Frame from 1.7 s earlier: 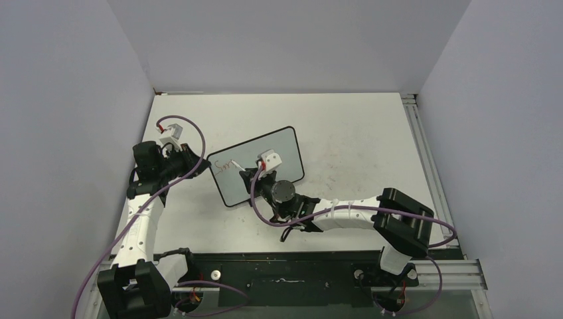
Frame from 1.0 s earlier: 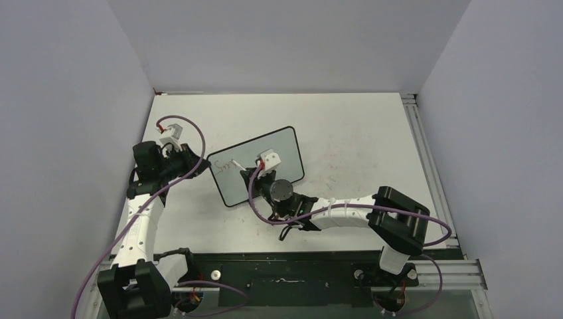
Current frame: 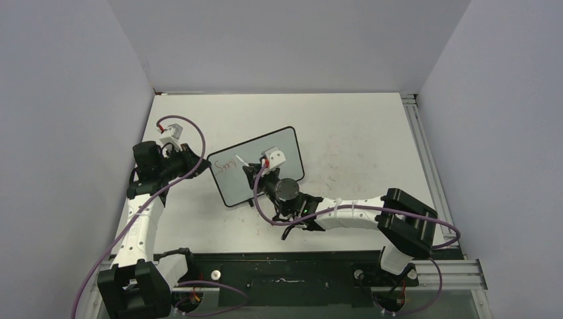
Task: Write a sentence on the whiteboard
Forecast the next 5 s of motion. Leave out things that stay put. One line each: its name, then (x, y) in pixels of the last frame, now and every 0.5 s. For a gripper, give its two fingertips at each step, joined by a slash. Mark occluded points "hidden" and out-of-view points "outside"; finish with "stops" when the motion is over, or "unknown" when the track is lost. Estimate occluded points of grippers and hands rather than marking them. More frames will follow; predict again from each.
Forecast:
white marker with red tip: (248, 167) (249, 164) (250, 168) (252, 175) (255, 174) (257, 174) (256, 174) (256, 173) (257, 173) (257, 171) (253, 167)
robot's right gripper: (245, 165)/(249, 163) (246, 163)/(249, 161) (247, 166)/(251, 164) (250, 176)/(253, 174) (253, 179)/(257, 177) (254, 172)/(258, 170) (253, 173)/(256, 171) (253, 173)/(257, 171) (254, 172)/(258, 170) (255, 169)/(259, 167) (251, 166)/(255, 164)

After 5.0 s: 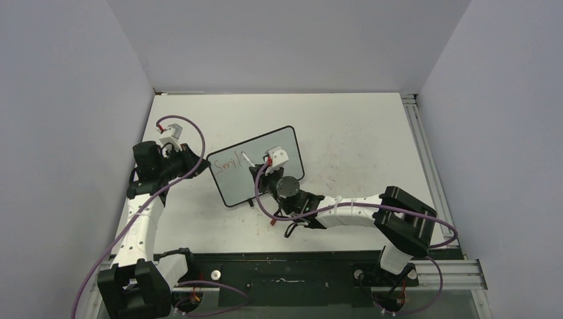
white marker with red tip: (253, 167) (254, 171) (256, 177) (259, 178) (259, 178) (263, 173) stops
robot's right gripper: (252, 166)/(256, 164) (251, 171)/(255, 169) (254, 177)/(258, 175) (257, 177)/(260, 175) (255, 178)/(259, 176) (260, 173)/(264, 171) stops

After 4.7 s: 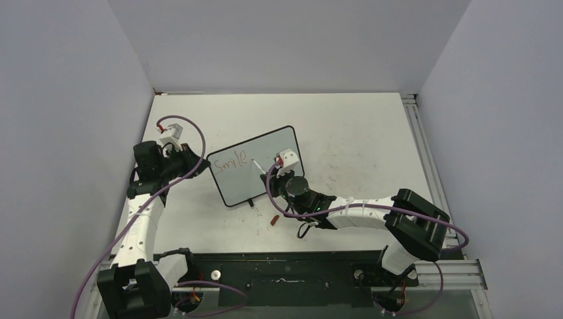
robot's right gripper: (263, 174)/(266, 172) (263, 174)/(267, 173) (262, 177)/(266, 175) (260, 180)/(264, 178) (265, 174)/(269, 172) (265, 167)/(269, 165) (266, 163)/(269, 161) (266, 164)/(269, 162) (270, 176)/(274, 174) (268, 175)/(272, 173) (267, 171)/(271, 169)

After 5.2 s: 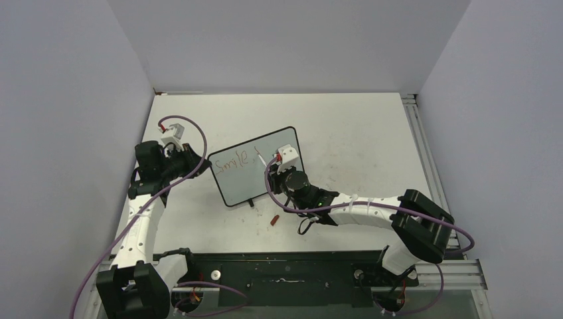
robot's right gripper: (267, 172)/(271, 170) (269, 170)/(272, 168) (271, 170)/(274, 168) (272, 174)/(276, 173) (268, 178)/(272, 176) (274, 170)/(278, 168) stops

